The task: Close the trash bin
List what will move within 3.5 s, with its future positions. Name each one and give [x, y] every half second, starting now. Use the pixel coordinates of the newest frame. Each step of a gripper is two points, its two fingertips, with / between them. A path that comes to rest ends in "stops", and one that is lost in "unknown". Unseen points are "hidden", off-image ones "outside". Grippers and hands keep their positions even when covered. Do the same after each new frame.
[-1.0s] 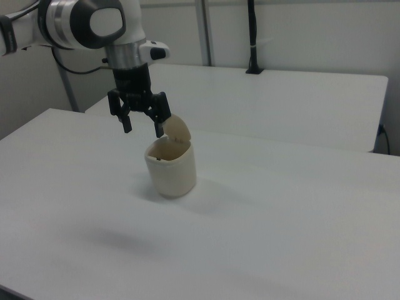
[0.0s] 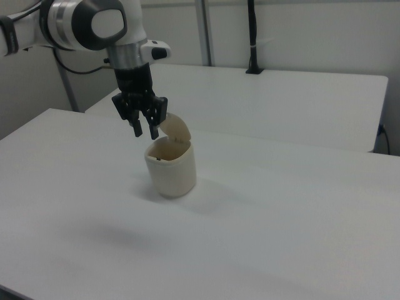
cream trash bin lid: [173, 126] [173, 126] [173, 126] [172, 132] [170, 139] [169, 147] stops
gripper: [157, 138]/[139, 136] [161, 119]/[161, 119] [175, 99]/[175, 99] [170, 111]/[170, 111] [158, 134]/[158, 134] [159, 155]/[158, 155] [161, 155]/[160, 155] [152, 143]/[147, 142]

